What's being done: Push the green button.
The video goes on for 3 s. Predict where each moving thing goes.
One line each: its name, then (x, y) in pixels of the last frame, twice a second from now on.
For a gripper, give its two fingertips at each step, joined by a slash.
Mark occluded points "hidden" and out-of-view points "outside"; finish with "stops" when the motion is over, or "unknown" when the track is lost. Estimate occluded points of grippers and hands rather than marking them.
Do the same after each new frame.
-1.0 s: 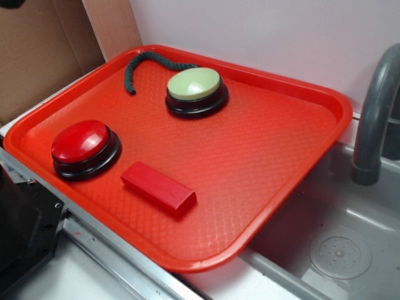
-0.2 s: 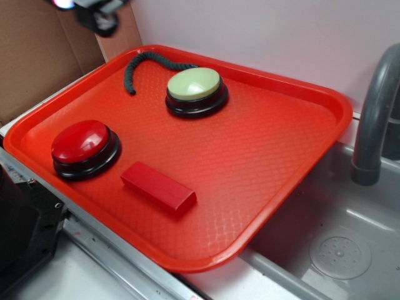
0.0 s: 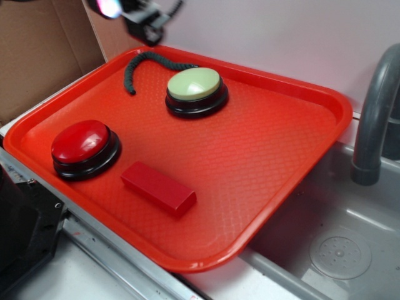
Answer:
robot's right gripper: (112, 24)/(147, 44) (156, 66)/(189, 79) (166, 79)/(201, 89) (143, 49)/(177, 62) (120, 22)/(154, 36) (115, 17)/(148, 30) (107, 2)/(141, 14)

